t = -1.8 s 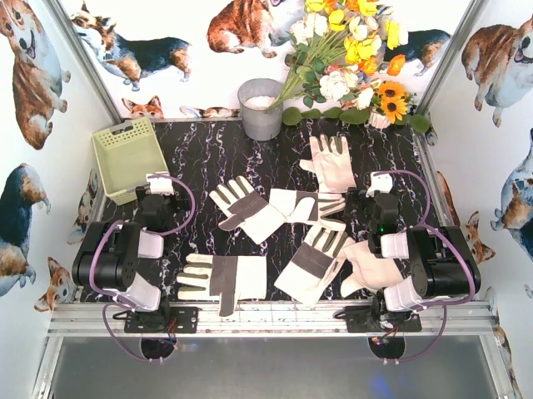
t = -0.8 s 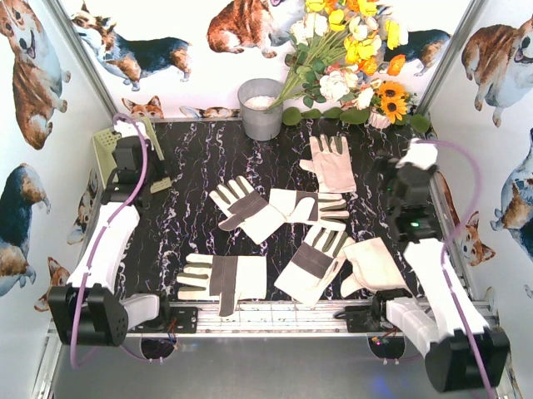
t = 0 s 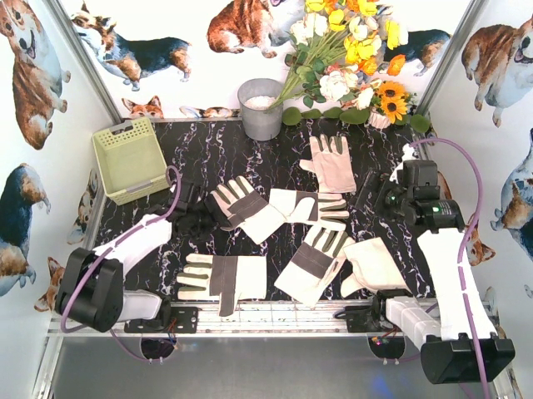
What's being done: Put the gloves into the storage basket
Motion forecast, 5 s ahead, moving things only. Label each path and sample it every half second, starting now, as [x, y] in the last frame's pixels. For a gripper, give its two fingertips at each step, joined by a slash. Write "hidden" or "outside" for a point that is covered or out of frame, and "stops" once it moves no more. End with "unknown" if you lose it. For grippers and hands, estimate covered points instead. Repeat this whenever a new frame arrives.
cream work glove with grey band: [247, 209] [243, 207] [237, 206] [224, 208] [224, 208] [224, 208] [230, 209] [239, 209] stops
robot's left gripper: [215, 237]/[230, 226] [225, 229]/[226, 228] [203, 218]/[203, 218] [191, 222]/[205, 212] [202, 226]/[213, 214] [205, 230]/[214, 221] [209, 220]/[215, 214] [220, 221]/[227, 216] [204, 224]/[223, 211] [175, 205]/[200, 193] [169, 210]/[196, 199]
robot's right gripper: [350, 201]/[375, 210] [343, 202]/[367, 210] [316, 201]/[340, 203] [272, 200]/[288, 201] [241, 204]/[252, 206] [240, 206]/[249, 208] [247, 216]/[247, 216] [259, 222]/[259, 222] [254, 212]/[263, 213] [303, 184]/[314, 188] [342, 198]/[355, 211]

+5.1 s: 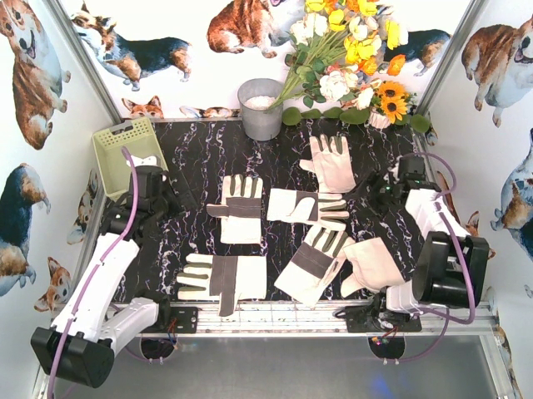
cream work glove with grey band: [307, 209] [307, 209] [307, 209] [318, 198] [323, 186] [320, 183] [319, 180] [319, 177] [318, 176] [315, 177] [293, 179]
robot's left gripper: [169, 210]/[196, 198] [168, 213]/[195, 201] [173, 213]/[200, 201] [211, 202]/[239, 200] [269, 176]/[291, 196] [291, 178]/[307, 203] [302, 188]/[316, 214] [301, 196]/[314, 211] [308, 189]/[320, 199] [309, 192]/[309, 192] [294, 199]/[294, 199]
robot's right gripper: [344, 198]/[356, 211] [340, 200]/[351, 215] [331, 206]/[335, 211] [335, 188]/[335, 188] [326, 178]/[326, 178] [318, 173]/[318, 173] [316, 171]/[317, 171] [318, 167]/[318, 167] [319, 166]/[320, 166] [323, 166]/[323, 166] [325, 154]/[339, 165]

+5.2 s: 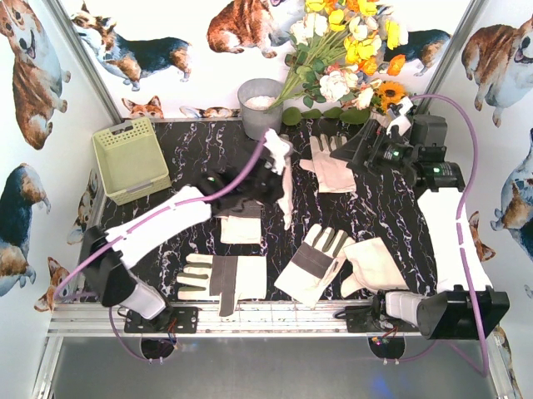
cream work glove with grey band: [284, 180] [294, 199] [300, 194] [299, 189] [292, 184] [274, 185] [255, 196] [242, 204] [237, 206] stops
robot's left gripper: [283, 194]/[283, 194] [293, 201]/[293, 201] [300, 195]/[300, 195] [301, 195]/[301, 195] [278, 185]/[278, 185] [262, 183]/[262, 183] [240, 197]/[240, 197] [227, 200]/[227, 200] [222, 206]/[222, 206] [224, 205]/[224, 205] [221, 203]/[226, 203]
robot's right gripper: [330, 154]/[345, 163] [311, 173]/[317, 179] [306, 182]/[306, 189] [300, 175]/[300, 177] [299, 169]/[299, 169] [294, 178]/[294, 178] [275, 193]/[275, 193] [257, 201]/[257, 201] [250, 196]/[250, 196] [253, 199]/[253, 199] [257, 206]/[257, 206]

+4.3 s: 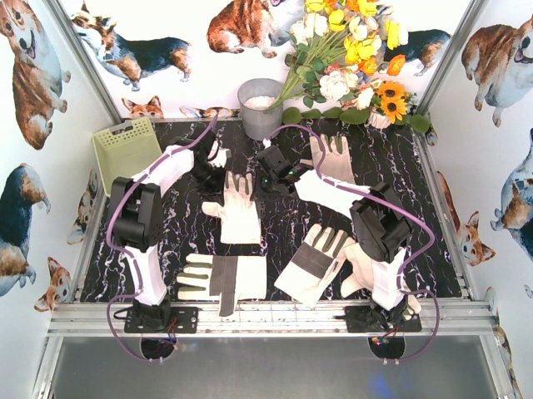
cream work glove with grey band: [236, 208] [237, 209] [238, 210] [238, 211] [238, 211] [238, 210] [237, 209] [237, 206] [238, 202] stops
robot's left gripper: [223, 205]/[223, 205] [223, 205]/[226, 205] [217, 195]/[225, 195] [220, 192]/[224, 191] [223, 194]/[223, 194] [221, 195]/[224, 194] [223, 190]/[223, 190] [223, 184]/[223, 184] [226, 180]/[226, 180] [228, 180]/[228, 180] [229, 175]/[229, 175]

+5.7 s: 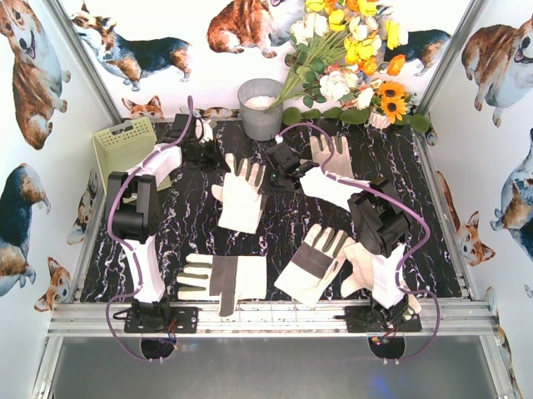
robot's left gripper: [230, 170]/[230, 170] [231, 167]/[231, 167] [234, 166]/[234, 166] [236, 173]/[236, 173] [237, 175]/[238, 175] [231, 167]/[238, 166] [229, 180]/[231, 180] [229, 192]/[231, 192] [226, 190]/[231, 189] [230, 177]/[236, 176] [233, 183]/[235, 183]
robot's right gripper: [261, 191]/[261, 191] [261, 192]/[261, 192] [262, 192]/[262, 192] [264, 194]/[264, 194] [265, 195]/[268, 196] [265, 198]/[277, 202] [264, 202]/[270, 204] [270, 199]/[273, 200] [278, 188]/[284, 189] [261, 195]/[271, 198] [262, 199]/[266, 200]

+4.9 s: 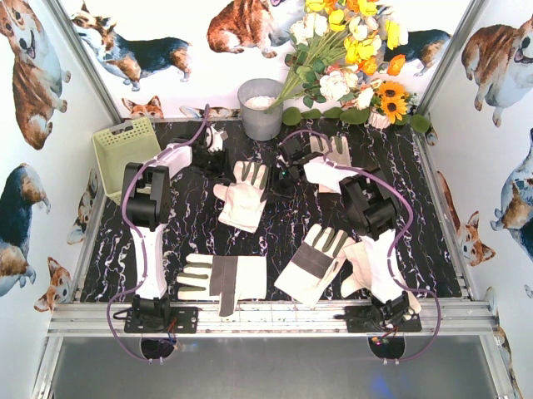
cream work glove with grey band: [244, 197] [251, 200] [252, 201] [253, 201] [254, 201] [256, 200] [259, 191] [262, 181] [263, 177] [261, 178] [260, 171]
cream work glove with grey band: [243, 196] [251, 200] [252, 200] [253, 201] [254, 201] [256, 199] [259, 190] [262, 180] [263, 176] [261, 177] [260, 170]
robot's left gripper: [233, 182]/[236, 181] [230, 197]/[233, 197] [228, 202]/[233, 201] [232, 202]/[233, 202] [232, 204]/[233, 203] [223, 197]/[233, 195] [230, 182]/[241, 180] [246, 180]/[248, 180] stops
robot's right gripper: [262, 200]/[266, 202] [266, 193]/[269, 195] [267, 194]/[276, 197] [259, 198]/[269, 202] [256, 205]/[256, 205] [260, 199]/[260, 199] [266, 183]/[266, 183] [267, 179]/[267, 179] [267, 179]/[267, 179] [266, 181]/[266, 181] [261, 174]/[261, 174]

